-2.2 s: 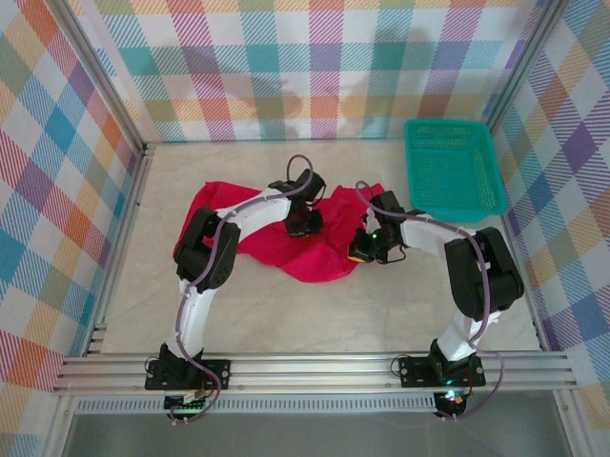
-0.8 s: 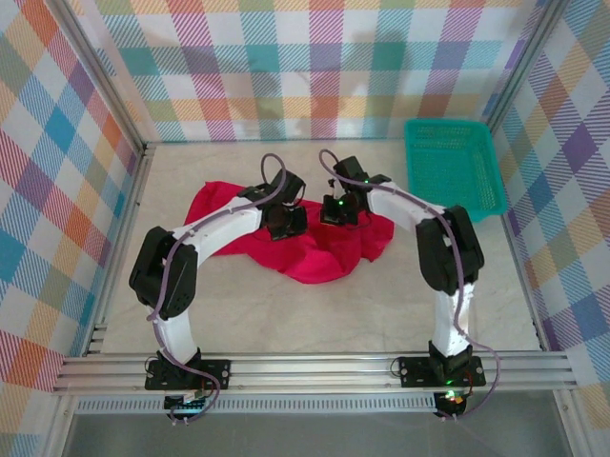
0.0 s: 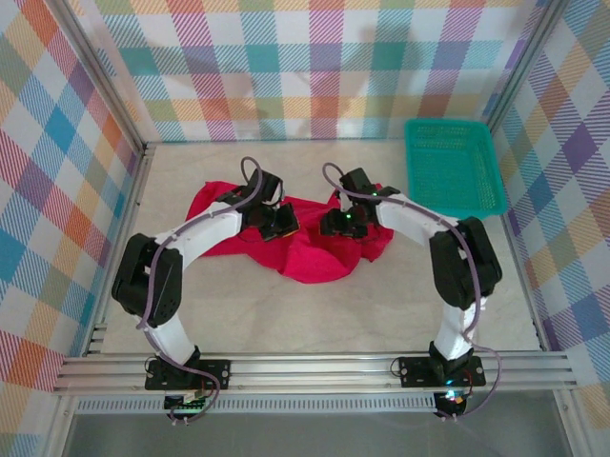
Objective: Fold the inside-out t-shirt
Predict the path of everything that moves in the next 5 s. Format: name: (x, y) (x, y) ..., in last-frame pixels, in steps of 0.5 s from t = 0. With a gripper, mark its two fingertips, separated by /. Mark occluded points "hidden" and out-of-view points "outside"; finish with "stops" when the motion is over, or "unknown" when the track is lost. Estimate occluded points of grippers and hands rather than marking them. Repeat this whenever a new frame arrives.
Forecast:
robot's left gripper: (296, 230)/(296, 229) (295, 229)/(295, 229) (291, 222)/(291, 222) (301, 225)/(301, 225) (315, 232)/(315, 232) (311, 229)/(311, 229) (307, 229)/(307, 229) (296, 220)/(297, 220) (295, 218)/(296, 217) (294, 220)/(295, 219) (290, 224)/(290, 224)
robot's right gripper: (323, 232)/(339, 233) (321, 228)/(322, 228) (325, 214)/(325, 214) (353, 221)/(354, 221) (347, 227)/(357, 229) (330, 234)/(340, 236) (328, 238)/(328, 238) (333, 197)/(334, 197) (333, 259)/(340, 260) (312, 241)/(325, 242) (324, 238)/(324, 238)

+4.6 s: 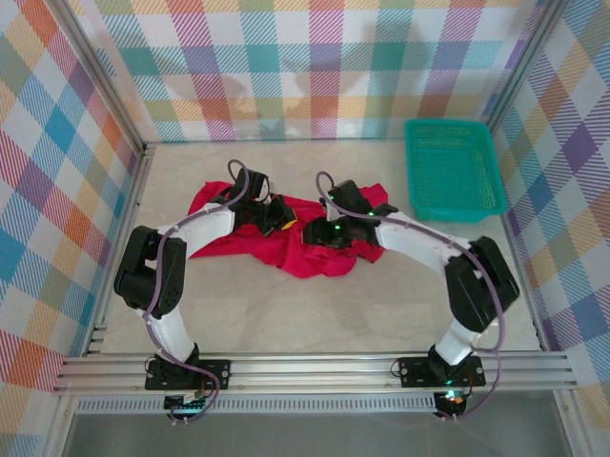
robot's left gripper: (294, 220)/(294, 220) (291, 224)/(291, 224) (318, 223)/(318, 223) (316, 230)/(316, 230) (302, 234)/(307, 232) (318, 248)/(326, 245) (324, 242)/(328, 241) (318, 241)/(325, 238) (324, 248)/(334, 244) (327, 247)/(327, 247) (323, 232)/(324, 231)
robot's right gripper: (306, 238)/(319, 241) (331, 226)/(332, 226) (362, 269)/(373, 270) (337, 239)/(349, 241) (337, 240)/(340, 241) (355, 231)/(365, 235) (357, 232)/(365, 236) (350, 237)/(359, 241) (355, 233)/(365, 237) (350, 235)/(359, 240) (346, 233)/(347, 233)

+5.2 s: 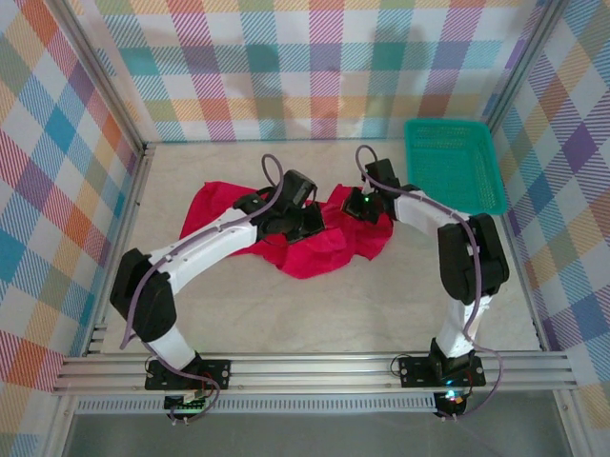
robot's left gripper: (320, 229)/(321, 228) (312, 227)/(319, 224) (321, 241)/(334, 236) (334, 231)/(349, 229) (335, 234)/(336, 234) (321, 211)/(322, 211) (315, 246)/(315, 246) (318, 240)/(322, 239) (255, 225)/(269, 217) (209, 237)/(221, 224) (202, 242)/(215, 229)
robot's right gripper: (346, 210)/(346, 210) (353, 213)/(361, 216) (363, 234)/(367, 236) (360, 235)/(367, 239) (351, 234)/(361, 240) (349, 224)/(349, 224) (375, 237)/(376, 238) (393, 248)/(399, 252) (352, 248)/(365, 253) (345, 253)/(346, 253) (412, 222)/(412, 222)

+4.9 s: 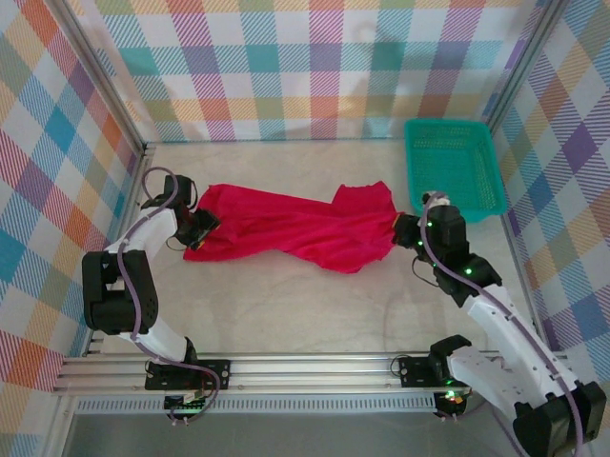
red t-shirt: (297, 226) (311, 231) (312, 231) (312, 231) (313, 230) (313, 230) (313, 213) (321, 213) (327, 221) stops
robot's left gripper: (203, 241)/(215, 228) (208, 242)/(220, 230) (228, 243)/(229, 242) (211, 201)/(213, 198) (227, 250)/(239, 242) (230, 244)/(231, 243) (212, 195)/(212, 194) (204, 191)/(204, 191) (223, 188)/(234, 181) (240, 238)/(255, 236) (234, 240)/(247, 241)
robot's right gripper: (399, 218)/(400, 218) (411, 229)/(412, 229) (409, 228)/(409, 228) (417, 196)/(418, 196) (413, 199)/(413, 199) (411, 199)/(411, 199) (423, 188)/(424, 188) (430, 183)/(431, 184) (415, 189)/(416, 189) stops

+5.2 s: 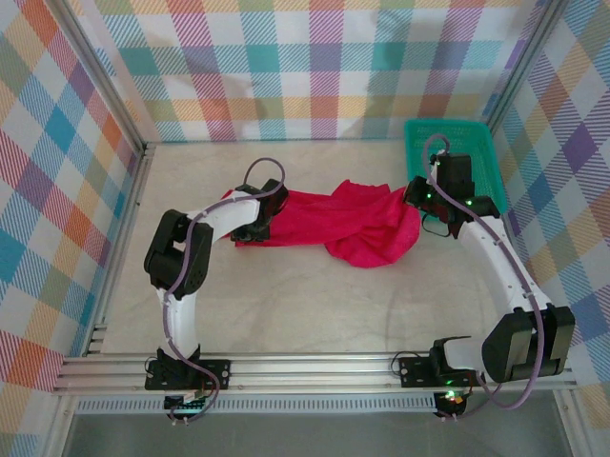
red t-shirt: (328, 221) (328, 217) (280, 175) (289, 158) (286, 156) (289, 239) (294, 261) (300, 267) (304, 272) stops
robot's left gripper: (237, 237)/(248, 237) (242, 227)/(242, 227) (149, 120)/(149, 119) (115, 82)/(115, 81) (25, 49)/(25, 48) (171, 131)/(172, 130) (188, 189)/(202, 172) (219, 220)/(233, 204) (224, 221)/(237, 206) stops
robot's right gripper: (411, 190)/(411, 190) (410, 189)/(410, 190) (423, 149)/(424, 149) (440, 83)/(440, 83) (519, 88)/(520, 88) (398, 104)/(399, 104) (353, 139)/(365, 143) (353, 183)/(365, 187) (350, 169)/(361, 172) (355, 177)/(356, 177) (348, 158)/(349, 158)

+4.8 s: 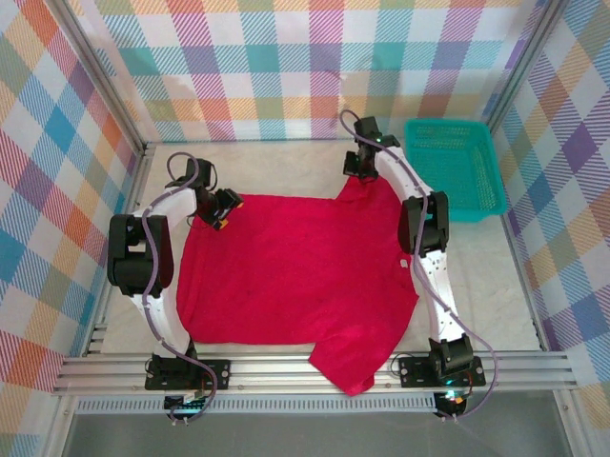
red t-shirt: (304, 272) (302, 270) (301, 268) (301, 268) (301, 268) (301, 268) (301, 268) (301, 268) (301, 268) (297, 243) (294, 234)
robot's left gripper: (227, 221)/(240, 206) (227, 221)/(240, 207) (223, 224)/(237, 209) (222, 224)/(236, 210) (222, 224)/(236, 209) (222, 224)/(237, 209) (222, 224)/(236, 209) (221, 224)/(235, 209) (217, 228)/(231, 213) (217, 204)/(228, 189) (193, 203)/(206, 190)
robot's right gripper: (352, 172)/(353, 172) (337, 145)/(345, 147) (348, 172)/(362, 175) (345, 182)/(358, 185) (343, 180)/(360, 185) (347, 182)/(353, 184) (348, 169)/(350, 170) (333, 160)/(344, 166) (350, 187)/(366, 194) (347, 178)/(362, 184) (346, 170)/(361, 176)

